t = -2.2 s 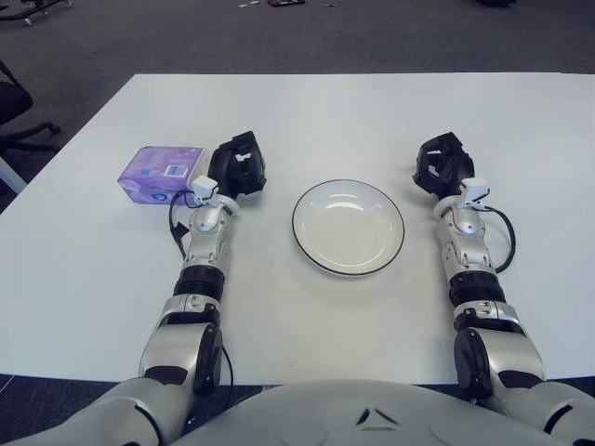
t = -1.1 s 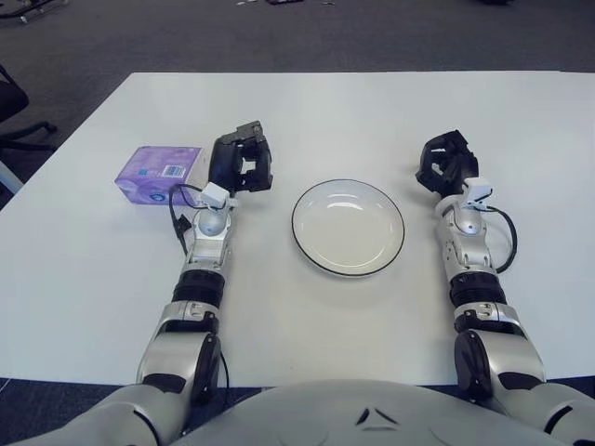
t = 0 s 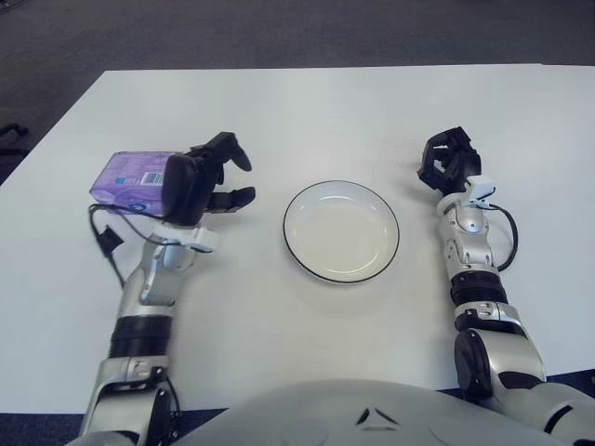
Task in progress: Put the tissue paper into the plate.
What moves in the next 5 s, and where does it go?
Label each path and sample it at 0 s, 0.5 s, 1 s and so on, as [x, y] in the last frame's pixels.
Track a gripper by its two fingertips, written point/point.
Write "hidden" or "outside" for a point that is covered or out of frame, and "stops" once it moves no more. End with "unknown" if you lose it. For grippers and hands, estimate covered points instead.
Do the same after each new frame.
purple tissue pack: [141, 183] [151, 180] [153, 179] [153, 179] [153, 179] [154, 177] [155, 172] [156, 167] [151, 160] stops
left gripper: [254, 191]/[249, 170] [222, 202]/[213, 155] [203, 201]/[185, 132] [188, 202]/[172, 118] [186, 201]/[176, 115] [185, 197]/[182, 118] [184, 191]/[188, 124] [183, 186]/[194, 130] [186, 185]/[183, 120] [183, 190]/[184, 136] [179, 187]/[184, 138]

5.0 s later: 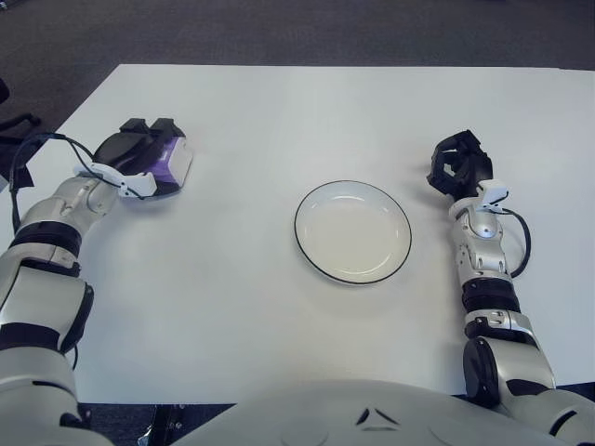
purple tissue pack: [149, 161] [162, 157] [206, 147] [263, 134] [296, 134] [324, 156] [348, 177] [357, 195] [361, 209] [364, 215] [366, 216]
left gripper: [179, 187]/[184, 138] [189, 184]/[197, 137] [226, 178]/[241, 129] [277, 171]/[301, 117] [301, 175]/[335, 120] [316, 197]/[367, 147] [329, 216]/[393, 171] [337, 234]/[401, 191] [340, 245]/[407, 200] [342, 249]/[418, 198] [343, 250]/[424, 191]
right gripper: [438, 153]/[433, 165] [439, 155]/[435, 166] [438, 156]/[434, 167] [436, 158]/[432, 167] [436, 158]/[432, 167] [435, 157]/[432, 165] [435, 158]/[432, 165] [433, 159]/[432, 163] [427, 161]/[429, 160] [422, 164]/[425, 159] [421, 164]/[424, 160]

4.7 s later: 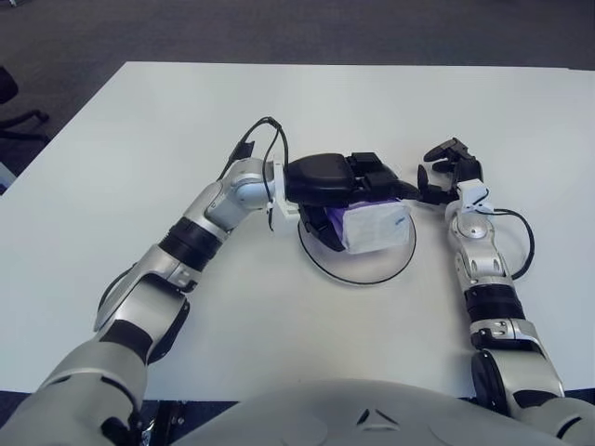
purple tissue pack: [365, 216] [366, 216] [362, 222] [357, 227] [359, 227] [360, 227] [360, 227] [359, 227] [357, 227] stops
left gripper: [343, 250]/[423, 195] [342, 251]/[425, 189] [330, 249]/[413, 180] [311, 245]/[396, 172] [282, 236]/[371, 166] [263, 211]/[342, 139] [258, 155]/[291, 90] [261, 142]/[282, 130] [249, 144]/[261, 153] [248, 139]/[255, 150] [250, 146]/[255, 158]

